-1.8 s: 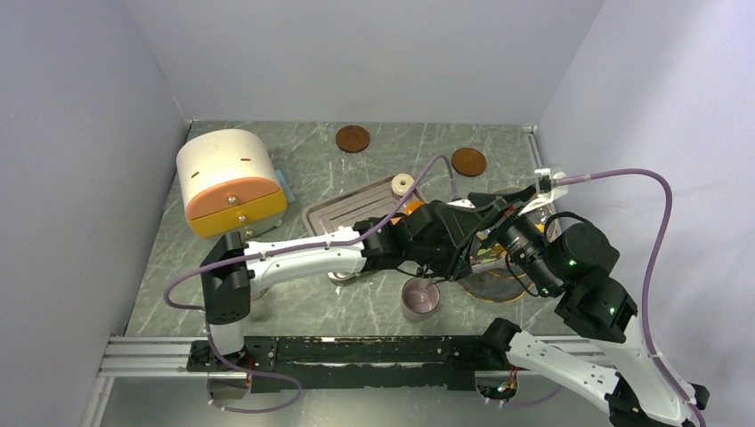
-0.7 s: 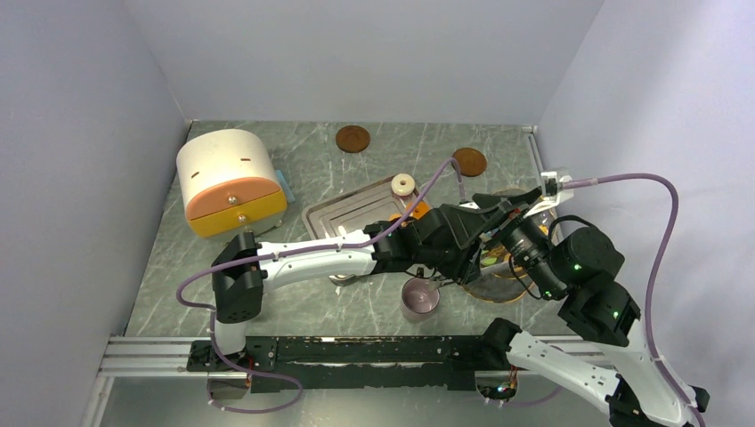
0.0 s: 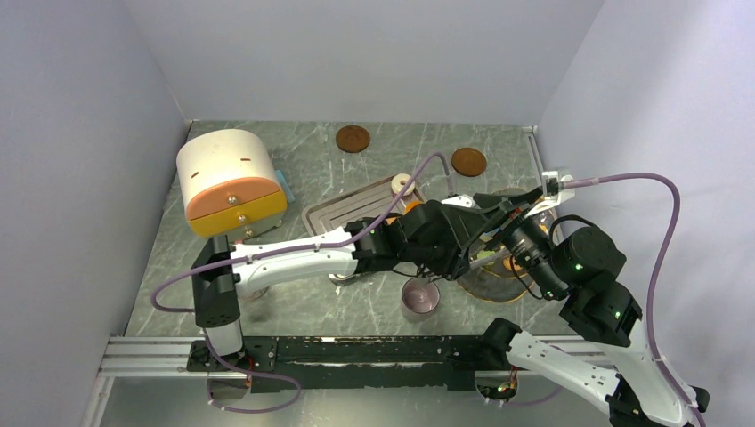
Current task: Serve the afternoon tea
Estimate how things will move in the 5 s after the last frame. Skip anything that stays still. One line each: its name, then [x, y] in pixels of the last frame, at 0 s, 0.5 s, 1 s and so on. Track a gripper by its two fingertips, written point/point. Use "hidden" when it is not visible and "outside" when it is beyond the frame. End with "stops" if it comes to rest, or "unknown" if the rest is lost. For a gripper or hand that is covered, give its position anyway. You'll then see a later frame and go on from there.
metal tongs: [452, 267] [424, 257] [401, 248] [391, 240] [383, 232] [386, 231] [388, 229] [391, 220] [399, 212] [415, 212] [430, 214]
orange donut: [419, 212] [419, 212] [419, 212] [419, 212] [419, 212] [420, 211] [421, 208] [427, 198] [439, 189] [458, 194] [473, 198]
robot's left gripper: [459, 263]/[470, 272] [428, 262]/[440, 271] [396, 247]/[410, 254] [373, 228]/[389, 234] [381, 229]/[397, 237] [386, 229]/[403, 239] [390, 230]/[403, 237] [392, 224]/[404, 230] [399, 215]/[411, 221] [411, 219]/[422, 225] [422, 223]/[433, 230]

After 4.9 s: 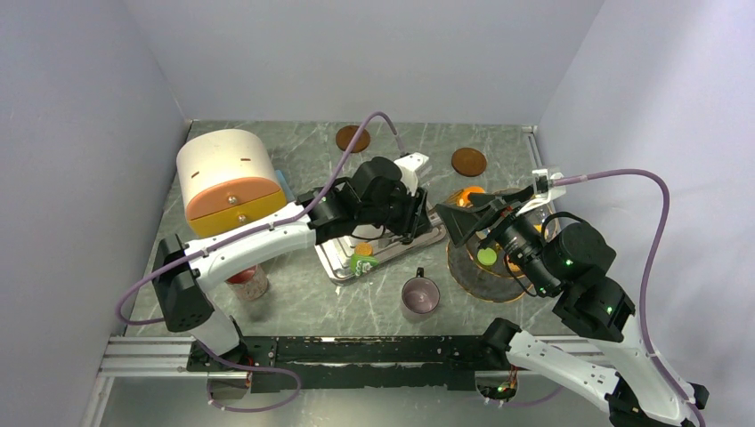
metal tongs: [429, 213] [433, 221] [443, 224] [450, 225] [454, 227] [457, 228] [459, 229] [459, 229] [455, 235] [412, 259] [395, 268]
robot's left gripper: [421, 223]/[432, 229] [431, 226]/[441, 233] [443, 224]/[452, 232] [450, 226]/[458, 234] [456, 225]/[464, 234] [460, 226]/[468, 236] [460, 226]/[470, 239] [460, 226]/[471, 240] [461, 225]/[471, 239] [460, 226]/[469, 236] [433, 228]/[444, 238]

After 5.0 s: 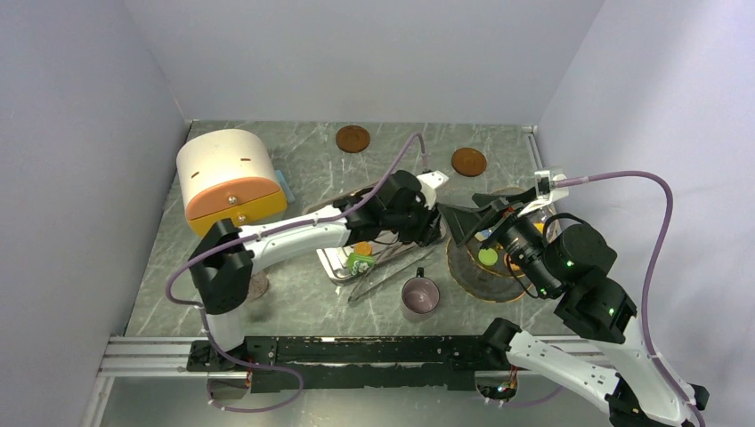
metal tongs: [394, 269] [394, 269] [394, 269] [394, 269] [393, 269] [386, 261] [374, 262] [363, 264] [359, 260] stops
robot's left gripper: [429, 228]/[440, 238] [378, 259]/[396, 274] [372, 260]/[392, 282] [372, 263]/[390, 285] [376, 262]/[388, 278] [374, 260]/[387, 275] [363, 257]/[377, 270] [355, 246]/[369, 256] [345, 256]/[356, 263] [337, 252]/[348, 258] [330, 249]/[349, 268]

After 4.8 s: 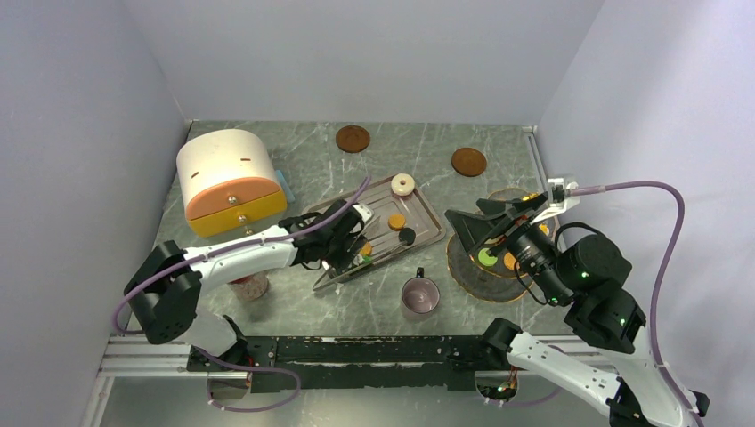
metal tongs: [357, 256] [357, 255] [357, 254] [357, 254] [353, 230] [353, 212] [354, 225] [354, 217] stops
green cake slice: [359, 261] [357, 261] [356, 261] [354, 262] [351, 238] [350, 221] [351, 233] [351, 224] [356, 227] [362, 231] [374, 231]
robot's left gripper: [326, 245]/[345, 261] [332, 253]/[352, 273] [331, 252]/[342, 262] [336, 258]/[337, 259] [331, 236]/[332, 236] [335, 217]/[336, 217] [337, 236]/[337, 236] stops
robot's right gripper: [448, 209]/[477, 199] [452, 210]/[481, 199] [451, 210]/[481, 200] [452, 210]/[482, 200] [428, 215]/[454, 205] [388, 227]/[409, 218] [377, 228]/[393, 223] [356, 232]/[371, 230] [353, 221]/[368, 223] [358, 216]/[375, 220] [364, 209]/[379, 213]

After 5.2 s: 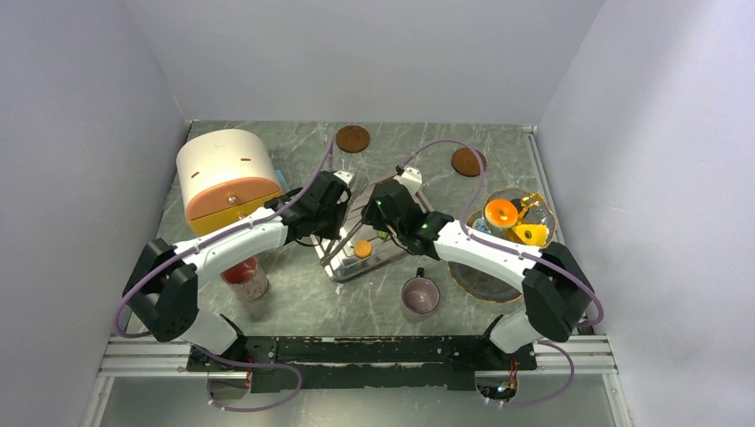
metal tongs: [353, 218] [350, 217] [345, 210] [342, 210] [336, 207] [343, 246] [348, 277] [350, 288] stops
robot's left gripper: [337, 231]/[338, 231] [333, 224]/[334, 224] [327, 213]/[328, 213] [329, 209]/[339, 212] [310, 204]/[340, 215] [299, 200]/[332, 211] [293, 213]/[326, 223] [293, 216]/[326, 224] [294, 228]/[327, 234] [309, 255]/[341, 264] [330, 274]/[362, 286]
robot's right gripper: [363, 210]/[378, 215] [361, 207]/[362, 207] [372, 204]/[372, 204] [361, 203]/[361, 203] [351, 199]/[352, 200] [363, 246]/[363, 247] [371, 277]/[371, 277] [368, 286]/[371, 288] [355, 272]/[370, 283] [368, 239]/[397, 252] [407, 228]/[435, 236]

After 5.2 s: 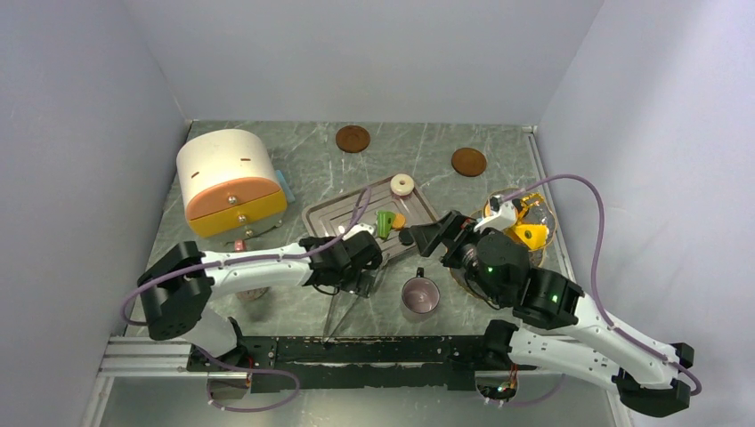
metal tongs: [349, 291] [349, 291] [349, 292] [348, 294] [348, 297] [347, 299] [346, 300] [343, 297] [341, 281] [343, 267] [341, 262]
robot's left gripper: [334, 277]/[366, 288] [336, 278]/[366, 290] [336, 279]/[364, 290] [335, 282]/[363, 295] [330, 288]/[360, 300] [328, 290]/[359, 303] [327, 291]/[356, 304] [329, 293]/[351, 303] [331, 282]/[352, 292] [336, 273]/[354, 283] [326, 263]/[343, 271]

